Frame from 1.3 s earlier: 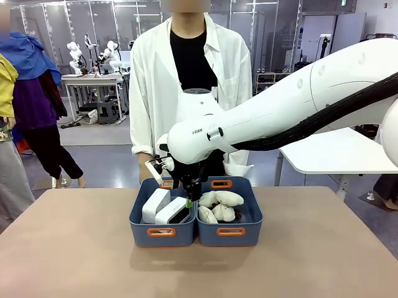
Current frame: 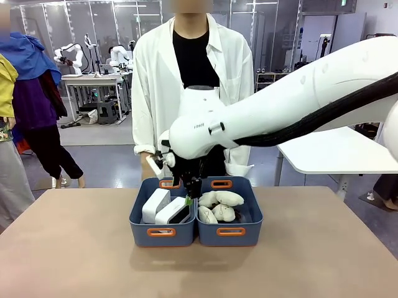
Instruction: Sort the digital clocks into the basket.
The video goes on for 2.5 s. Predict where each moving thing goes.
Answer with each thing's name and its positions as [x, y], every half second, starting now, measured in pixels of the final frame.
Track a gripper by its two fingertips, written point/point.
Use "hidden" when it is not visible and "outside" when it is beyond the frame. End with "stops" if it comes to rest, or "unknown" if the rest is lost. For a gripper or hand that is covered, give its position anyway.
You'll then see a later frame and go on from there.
robot's right gripper: [178, 184]/[189, 202] [222, 165]/[229, 179] [317, 189]/[321, 187] outside stops

